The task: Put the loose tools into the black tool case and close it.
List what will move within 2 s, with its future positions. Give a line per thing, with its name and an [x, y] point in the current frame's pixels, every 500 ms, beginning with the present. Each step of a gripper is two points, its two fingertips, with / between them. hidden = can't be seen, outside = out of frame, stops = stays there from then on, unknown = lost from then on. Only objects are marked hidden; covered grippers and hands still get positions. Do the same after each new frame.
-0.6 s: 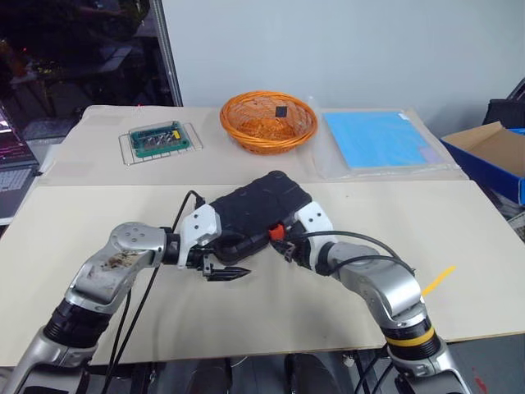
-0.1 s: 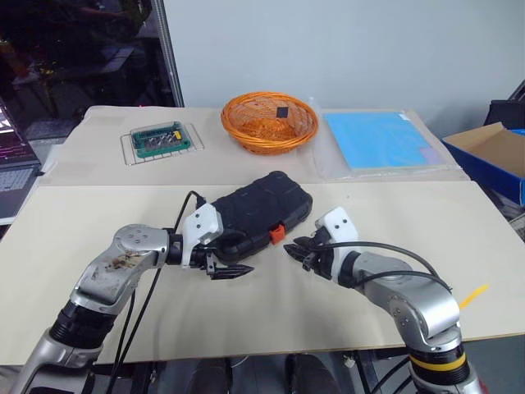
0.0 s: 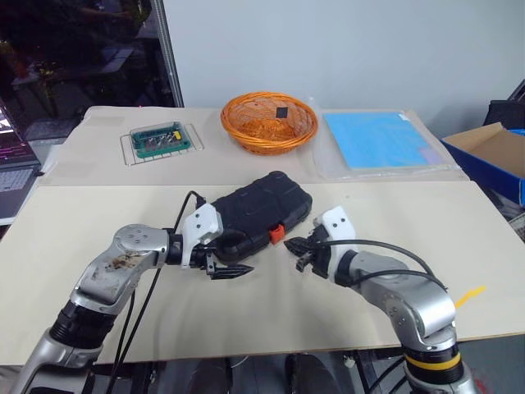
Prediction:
right gripper: [284, 243]/[286, 240] [277, 233]/[280, 230] [272, 225]/[275, 223] [269, 227]/[272, 224] [261, 231]/[264, 229]

